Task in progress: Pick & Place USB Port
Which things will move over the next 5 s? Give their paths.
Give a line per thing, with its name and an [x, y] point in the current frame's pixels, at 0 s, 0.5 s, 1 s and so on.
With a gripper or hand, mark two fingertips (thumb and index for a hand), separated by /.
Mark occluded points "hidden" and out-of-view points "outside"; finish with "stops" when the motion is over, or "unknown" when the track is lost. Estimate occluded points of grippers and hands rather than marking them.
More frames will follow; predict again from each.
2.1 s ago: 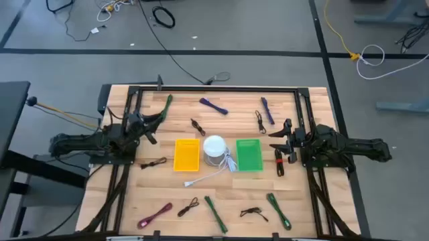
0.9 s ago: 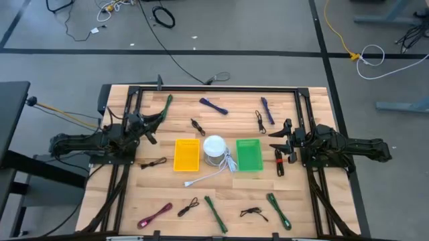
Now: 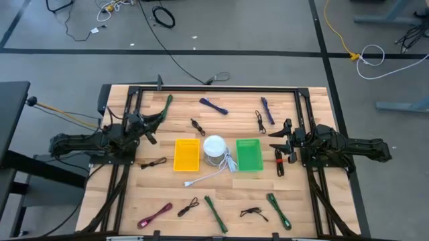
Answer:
black cable with red strap: [280, 163] [280, 163] [280, 163] [280, 163] [280, 163] [280, 163] [280, 163] [281, 160] [273, 152] [250, 150] [245, 154]
robot's right gripper: [269, 145]/[268, 136] [271, 142]/[270, 133] [287, 120]/[287, 112] [268, 129]/[269, 124] [276, 150]/[280, 146] [282, 158]/[289, 154] [276, 163]/[284, 159] [278, 160]/[280, 160] [268, 145]/[269, 144] [245, 150]/[246, 149] [243, 152]/[244, 151]

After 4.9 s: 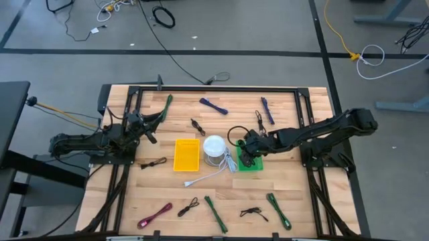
thin black cable: [260, 123] [260, 123] [260, 123] [260, 123] [260, 123] [261, 122] [261, 121] [261, 117] [253, 133] [247, 150] [247, 149]
robot's right gripper: [243, 152]/[244, 151] [242, 153]/[247, 149] [243, 145]/[246, 142] [254, 119]/[257, 117] [255, 120]/[262, 115] [256, 124]/[264, 118] [259, 123]/[260, 122] [258, 116]/[259, 116] [254, 131]/[254, 131] [248, 154]/[248, 154] [246, 152]/[248, 151]

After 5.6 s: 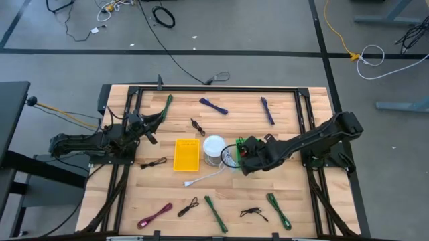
purple cable bundle: [267, 110] [267, 110] [267, 110] [267, 110] [264, 109] [258, 106] [237, 102] [222, 111] [212, 121] [211, 124] [208, 123]
robot's left gripper: [162, 114]/[164, 117] [162, 114]/[164, 117] [162, 114]/[164, 117] [162, 114]/[164, 117] [162, 114]/[164, 117] [165, 119]/[166, 123] [163, 120]/[162, 124] [179, 120]/[179, 125] [204, 117]/[204, 128] [218, 117]/[218, 128] [217, 121]/[217, 123]
robot's right gripper: [248, 150]/[253, 146] [265, 135]/[270, 131] [270, 118]/[276, 114] [266, 112]/[271, 109] [268, 118]/[272, 116] [264, 113]/[264, 113] [241, 106]/[241, 105] [222, 124]/[222, 124] [218, 127]/[218, 127] [218, 129]/[218, 128] [218, 132]/[219, 126]

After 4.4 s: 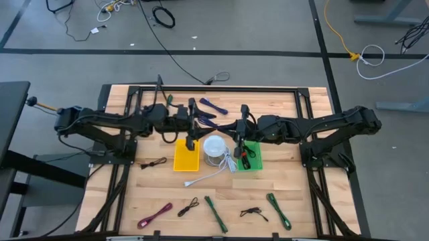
purple cable bundle: [211, 124] [210, 123] [197, 121] [180, 130] [179, 144] [183, 152] [185, 153] [187, 154] stops
robot's left gripper: [217, 117]/[217, 128] [217, 122]/[217, 123] [207, 118]/[207, 119] [181, 127]/[181, 128] [182, 144]/[182, 145] [186, 150]/[187, 150] [187, 152]/[188, 153] [187, 150]/[188, 152] [186, 149]/[190, 154] [163, 115]/[168, 120] [159, 104]/[165, 108]
robot's right gripper: [218, 129]/[218, 128] [218, 132]/[219, 127] [223, 124]/[227, 114] [225, 119]/[229, 110] [227, 118]/[231, 109] [227, 119]/[231, 110] stops

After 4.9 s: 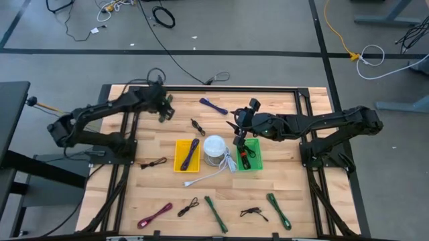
green cable bundle: [166, 108] [166, 108] [165, 108] [170, 111] [175, 125] [180, 142] [184, 149] [186, 151] [188, 154] stops
black camera: hidden hidden [142, 236] hidden hidden hidden hidden hidden hidden hidden [197, 235]
robot's left gripper: [161, 105]/[167, 108] [164, 109]/[169, 112] [167, 112]/[168, 112] [169, 110]/[170, 110] [171, 130]/[172, 130] [180, 148]/[180, 149] [186, 154]/[186, 154] [185, 155]/[187, 157] [186, 141]/[189, 146] [185, 105]/[188, 111] [205, 104]/[205, 111]

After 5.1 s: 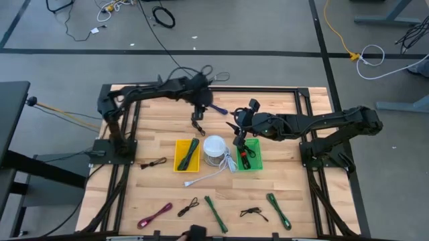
black camera: [197, 235] [210, 234] [217, 236] [219, 237] [224, 239] [222, 239] [219, 238] [214, 235] [209, 231] [206, 226] [206, 224]
human hand: [184, 240]/[187, 235] [194, 239]/[200, 232] [201, 240]/[206, 235] [204, 240]/[208, 237] outside outside outside outside [190, 237]/[189, 229] [188, 230]/[188, 221] [188, 227]/[190, 217]
robot's left gripper: [208, 103]/[208, 109] [215, 107]/[213, 113] [221, 110]/[219, 116] [222, 112]/[221, 118] [227, 110]/[227, 116] [225, 108]/[227, 112] [227, 113]/[229, 117] [224, 107]/[226, 112] [205, 104]/[206, 108] [205, 102]/[205, 106] [203, 102]/[203, 106]
robot's right gripper: [226, 123]/[230, 114] [227, 125]/[231, 116] [228, 125]/[232, 117] [228, 125]/[232, 117] [228, 127]/[231, 118] [228, 129]/[232, 120] [228, 135]/[231, 126] stops

